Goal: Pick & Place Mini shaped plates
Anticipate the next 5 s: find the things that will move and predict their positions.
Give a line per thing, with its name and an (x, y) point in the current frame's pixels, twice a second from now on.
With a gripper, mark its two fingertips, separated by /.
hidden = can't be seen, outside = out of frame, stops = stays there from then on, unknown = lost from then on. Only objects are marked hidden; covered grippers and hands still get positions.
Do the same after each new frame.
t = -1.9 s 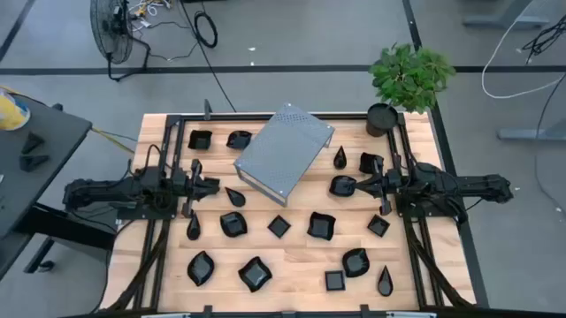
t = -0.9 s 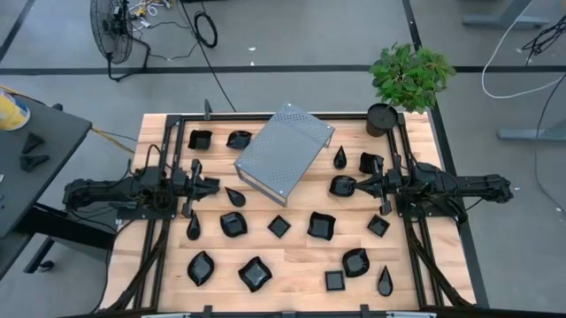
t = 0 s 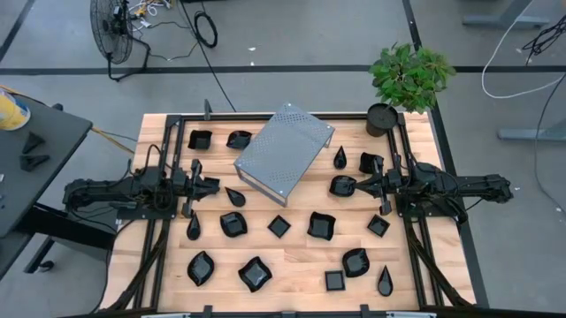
robot's left gripper: (220, 189)/(220, 190) (220, 189)/(220, 190) (220, 189)/(220, 190) (220, 189)/(220, 190) (220, 189)/(219, 189) (217, 188)/(217, 188) (205, 180)/(205, 180) (198, 177)/(197, 178) (182, 173)/(182, 174) (165, 172)/(165, 172) (143, 168)/(143, 168)
robot's right gripper: (354, 187)/(354, 186) (354, 187)/(354, 186) (354, 187)/(354, 186) (354, 187)/(354, 186) (354, 186)/(354, 186) (356, 184)/(356, 183) (357, 183)/(356, 183) (360, 180)/(360, 180) (369, 176)/(369, 176) (386, 172)/(386, 171) (393, 171)/(393, 171)

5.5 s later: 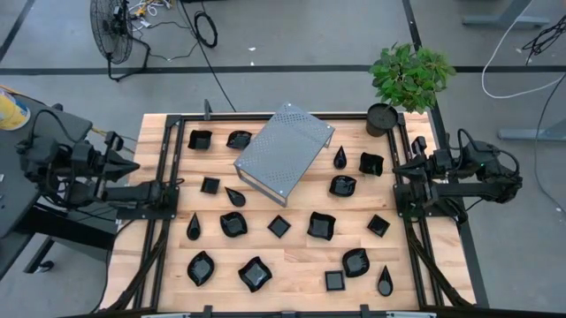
robot's left gripper: (140, 166)/(140, 167) (140, 166)/(140, 166) (139, 165)/(139, 166) (139, 165)/(139, 166) (140, 162)/(140, 163) (141, 163)/(141, 163) (143, 163)/(143, 163) (145, 158)/(145, 158) (159, 159)/(159, 159) (178, 162)/(178, 162) (192, 166)/(192, 166)
robot's right gripper: (393, 171)/(393, 171) (393, 171)/(393, 171) (399, 165)/(399, 164) (394, 166)/(394, 165) (379, 169)/(379, 168) (373, 165)/(373, 164) (366, 164)/(366, 163) (358, 166)/(358, 165) (358, 163)/(358, 162) (363, 165)/(363, 165) (361, 174)/(361, 173)

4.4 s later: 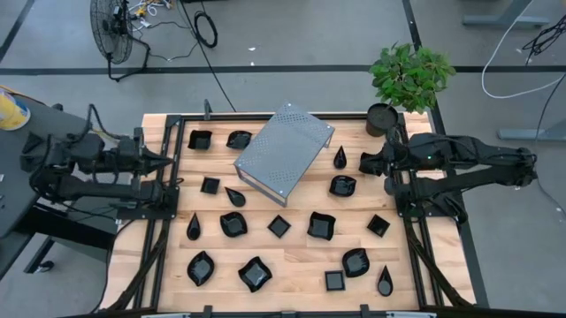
robot's left gripper: (175, 162)/(175, 162) (190, 166)/(190, 166) (197, 167)/(197, 167) stops
robot's right gripper: (363, 163)/(363, 163) (362, 173)/(362, 173) (354, 179)/(354, 177) (349, 196)/(349, 185) (347, 207)/(346, 195) (346, 205)/(346, 195) (344, 201)/(344, 191) (343, 199)/(343, 189) (345, 200)/(345, 190) (345, 198)/(345, 193) (344, 195)/(344, 195)

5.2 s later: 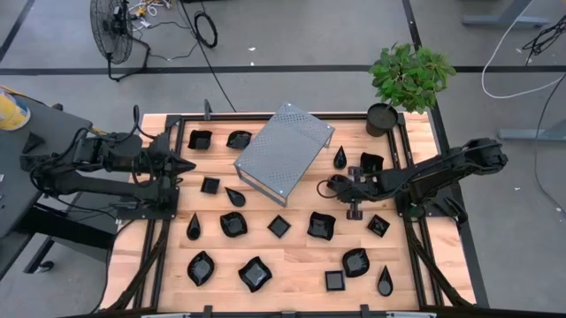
black leaf-shaped plate: (340, 184) (336, 178) (333, 155) (323, 130) (312, 118) (307, 115) stops
robot's left gripper: (197, 167)/(197, 167) (197, 167)/(197, 167) (197, 167)/(197, 167) (197, 167)/(197, 167) (197, 167)/(197, 167) (196, 166)/(196, 167) (186, 162)/(186, 162) (166, 157)/(166, 158) stops
robot's right gripper: (341, 195)/(341, 195) (339, 188)/(339, 188) (334, 167)/(334, 167) (317, 140)/(317, 140) (304, 130)/(304, 130) (305, 123)/(305, 123) (302, 122)/(302, 122) (303, 121)/(303, 121) (301, 125)/(301, 125) stops

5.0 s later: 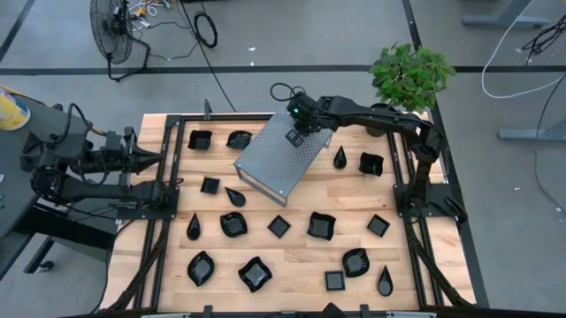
robot's right gripper: (299, 126)/(303, 123) (296, 132)/(301, 127) (301, 145)/(306, 139) (304, 168)/(307, 160) (319, 199)/(321, 190) (317, 217)/(317, 209) (319, 222)/(321, 210) (321, 219)/(322, 209) (321, 218)/(321, 213) (321, 219)/(321, 219) (320, 219)/(320, 219)

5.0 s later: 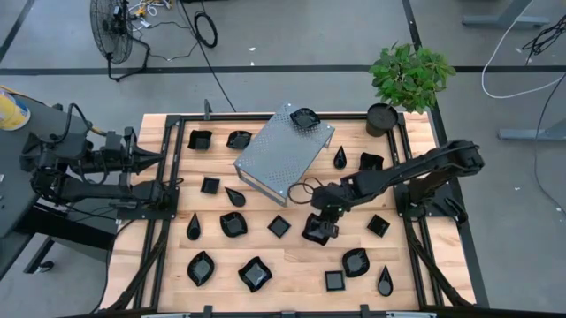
black wavy square plate: (317, 229) (297, 215) (279, 193) (265, 185) (265, 178) (265, 171) stops
robot's right gripper: (320, 219)/(320, 219) (302, 202)/(302, 202) (286, 182)/(286, 182) (271, 174)/(271, 174) (268, 165)/(268, 165) (272, 160)/(272, 160) stops

